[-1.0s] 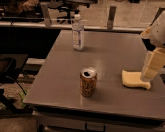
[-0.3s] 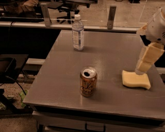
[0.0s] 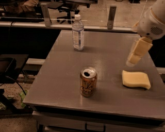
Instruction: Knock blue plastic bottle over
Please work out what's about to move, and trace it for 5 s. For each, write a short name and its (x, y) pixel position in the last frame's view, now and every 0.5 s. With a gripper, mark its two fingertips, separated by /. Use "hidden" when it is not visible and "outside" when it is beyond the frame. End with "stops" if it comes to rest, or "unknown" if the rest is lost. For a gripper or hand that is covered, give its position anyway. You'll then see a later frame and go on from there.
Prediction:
clear plastic bottle with blue label: (78, 34) (78, 34) (78, 34) (78, 34) (78, 34) (78, 34) (78, 34) (78, 34) (78, 34) (83, 32) (87, 33)
robot gripper with yellow fingers: (129, 65)/(129, 59) (116, 55)/(116, 50) (102, 48)/(102, 43) (93, 46)/(94, 41) (85, 43)/(86, 38) (80, 42)/(82, 37) (75, 40)/(77, 36) (73, 39)/(75, 34) (74, 37)/(75, 34) (79, 34)/(80, 31) (84, 36)/(85, 33)

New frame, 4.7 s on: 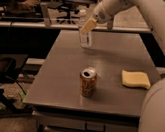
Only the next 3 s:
clear plastic bottle with blue label: (85, 31) (88, 34) (92, 38) (91, 42) (90, 45) (91, 48) (92, 50)
robot gripper with yellow fingers: (81, 33)/(82, 30) (85, 38)/(86, 34) (90, 42)/(90, 39) (90, 46)/(90, 43) (89, 50)/(89, 46) (90, 52)/(90, 48) (91, 54)/(91, 50)

